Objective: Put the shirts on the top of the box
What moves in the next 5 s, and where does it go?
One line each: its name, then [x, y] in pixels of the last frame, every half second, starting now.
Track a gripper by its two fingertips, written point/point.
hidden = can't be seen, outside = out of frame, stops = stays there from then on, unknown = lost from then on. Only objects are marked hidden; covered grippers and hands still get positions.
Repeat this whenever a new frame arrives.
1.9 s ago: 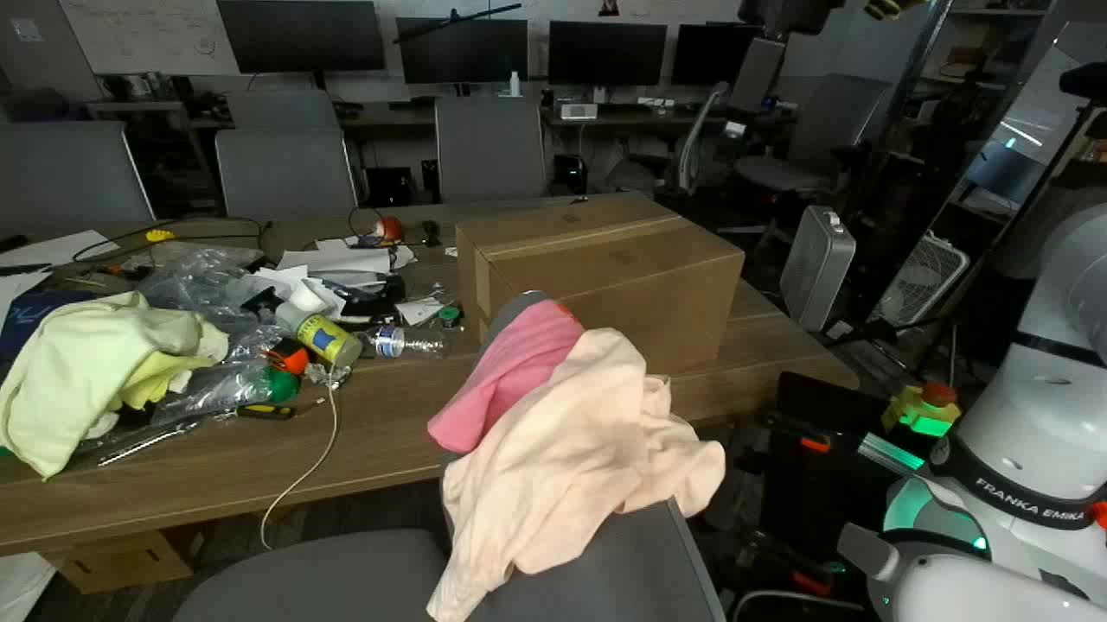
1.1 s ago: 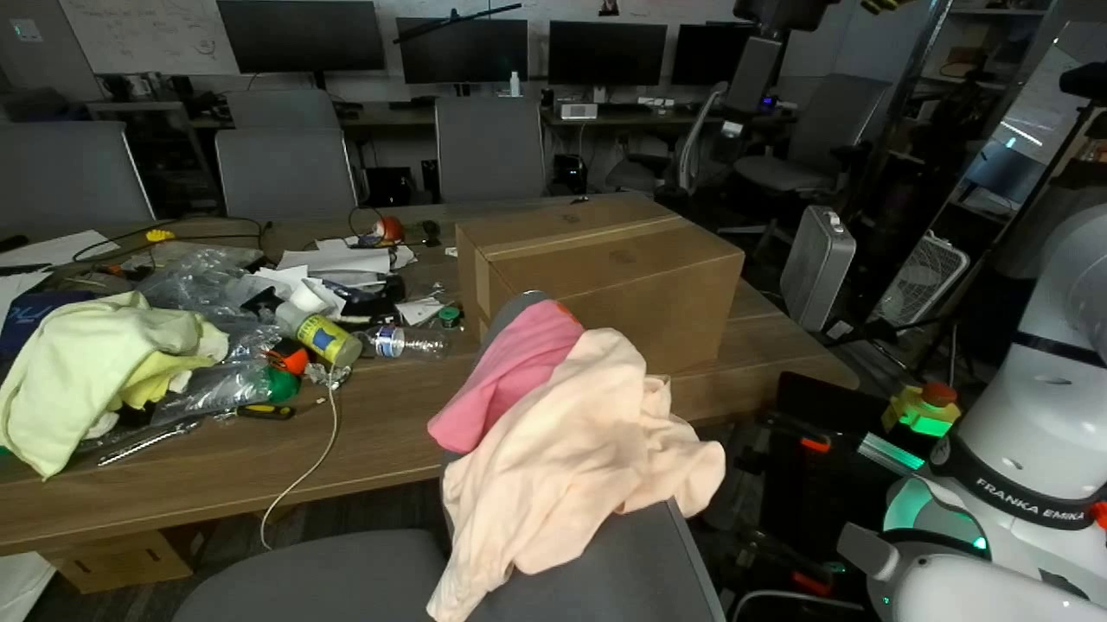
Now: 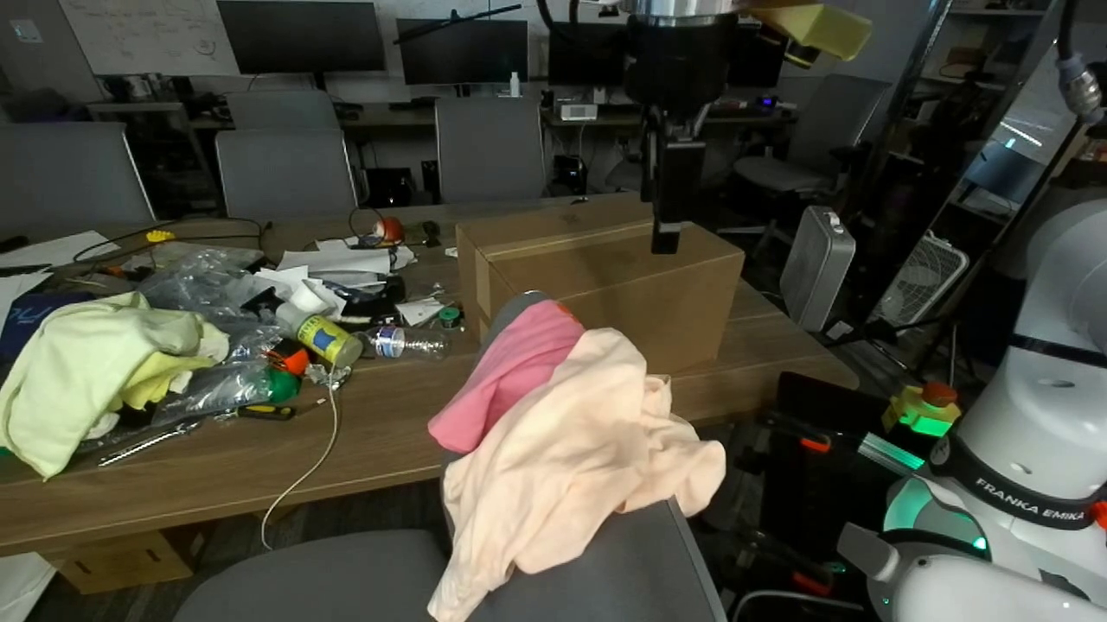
peach shirt: [564, 456] [564, 456] [564, 456] [564, 456] [564, 456] [565, 458] [566, 455] [564, 453] [566, 437] [569, 398] [575, 330]
pink shirt with orange print: [522, 375] [522, 375] [522, 375] [522, 375] [523, 375] [524, 376] [523, 378] [521, 377] [521, 360] [526, 313] [543, 225]
gripper: [650, 197]/[664, 247] [609, 215]/[625, 271] [574, 267]/[587, 326] [568, 312]/[577, 372] [568, 327]/[573, 387] [570, 337]/[575, 396] [566, 347]/[567, 380] [565, 357]/[565, 359] [561, 338]/[561, 340] [563, 232]/[563, 234] [578, 129]/[577, 131]

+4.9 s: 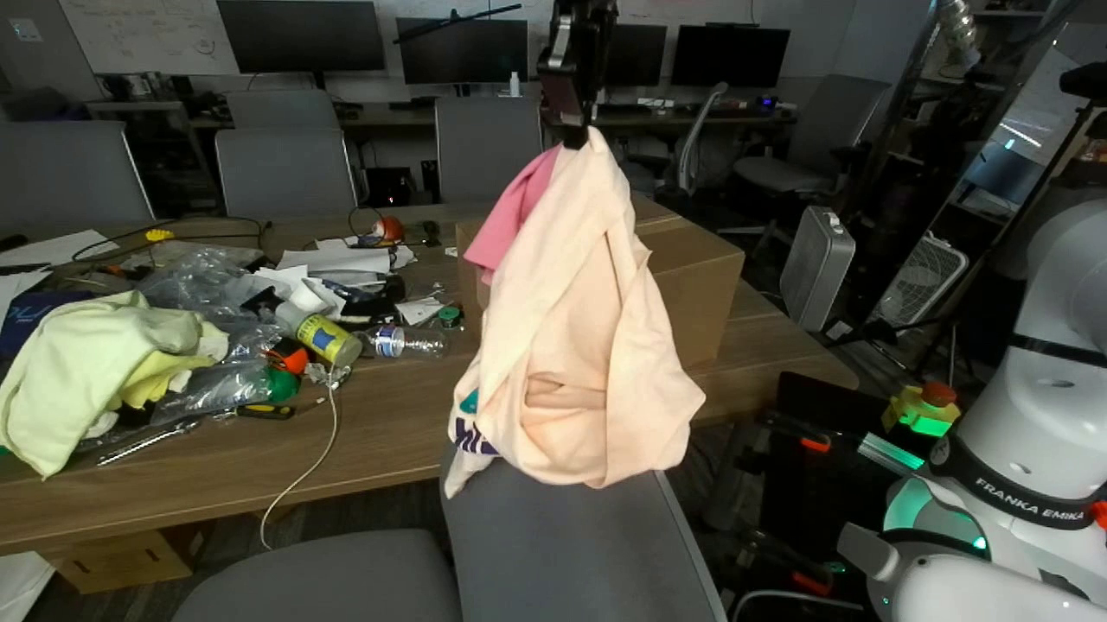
peach shirt: [574, 339] [577, 278] [588, 228] [599, 180] [603, 166] [606, 152] [626, 186] [635, 229] [625, 267] stops
pink shirt with orange print: [541, 233] [556, 173] [587, 123] [617, 75] [634, 65] [651, 56] [680, 109] [695, 176] [686, 232] stops
gripper: [577, 141]/[576, 142] [590, 72]/[589, 73] [607, 1]/[606, 2] outside outside outside [673, 0]/[671, 1] [668, 38]/[666, 39] outside outside outside

